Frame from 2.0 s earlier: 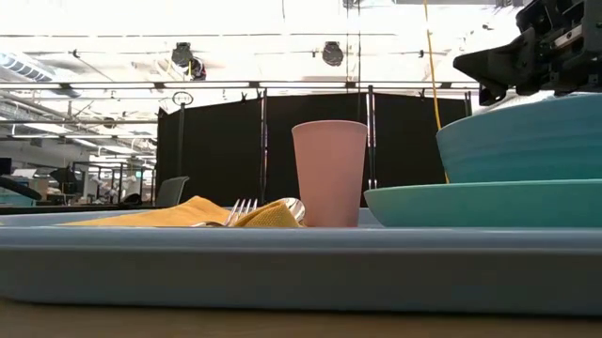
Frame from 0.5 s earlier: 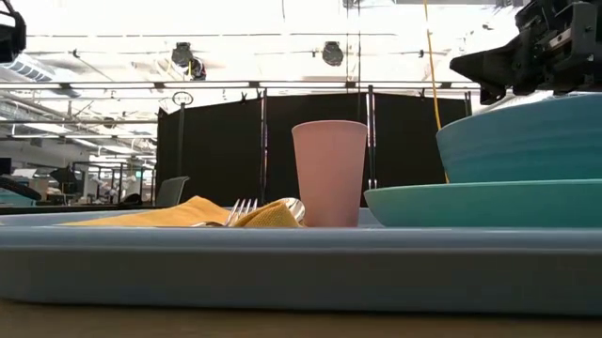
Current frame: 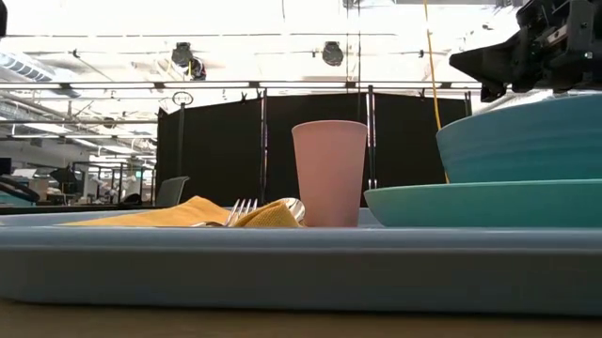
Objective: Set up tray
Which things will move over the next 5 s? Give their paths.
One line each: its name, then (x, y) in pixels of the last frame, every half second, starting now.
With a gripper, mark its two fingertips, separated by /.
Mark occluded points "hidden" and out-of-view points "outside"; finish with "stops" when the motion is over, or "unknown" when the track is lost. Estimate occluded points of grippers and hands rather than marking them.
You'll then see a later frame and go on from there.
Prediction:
knife with cream handle: hidden hidden hidden hidden hidden hidden hidden hidden hidden (87, 56) (129, 127)
robot's left gripper: outside outside outside outside outside outside outside outside outside (28, 68)/(10, 71) (190, 120)/(177, 124)
robot's right gripper: (454, 62)/(454, 62) (454, 61)/(454, 61) (454, 62)/(454, 62) (454, 63)/(454, 63) (453, 68)/(453, 68) (453, 68)/(453, 68) (453, 69)/(453, 69) (453, 69)/(453, 69) (453, 77)/(453, 77) (453, 77)/(453, 77) (453, 64)/(453, 64)

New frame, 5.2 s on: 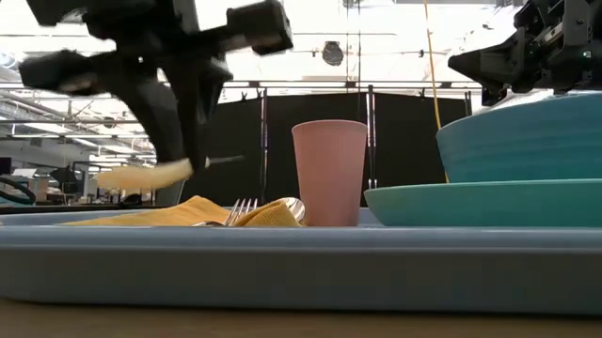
knife with cream handle: (158, 175) (138, 177) (130, 187) (123, 213) (117, 223) stops
robot's left gripper: (194, 168)/(182, 170) (187, 179)/(172, 182) (163, 202)/(146, 205) (147, 230)/(131, 232) (157, 238)/(127, 243) (160, 215)/(129, 222) (128, 36)/(126, 36) (196, 5)/(196, 5) (183, 6)/(183, 6) (170, 37)/(170, 37) (160, 71)/(160, 71)

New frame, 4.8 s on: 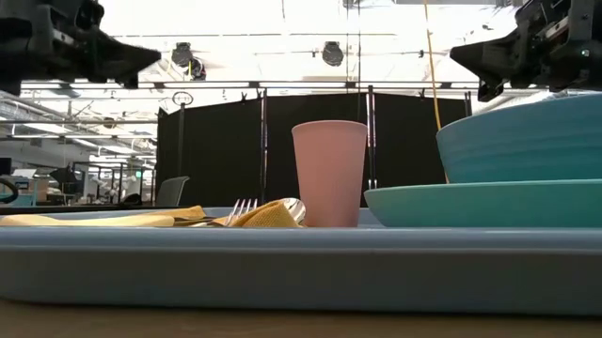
robot's left gripper: (160, 53)/(160, 53) (152, 79)/(152, 79) (153, 103)/(153, 103) (152, 105)/(152, 105) stops
robot's right gripper: (455, 54)/(455, 54) (451, 73)/(451, 73) (447, 77)/(447, 77) (446, 75)/(446, 75) (446, 68)/(446, 68) stops

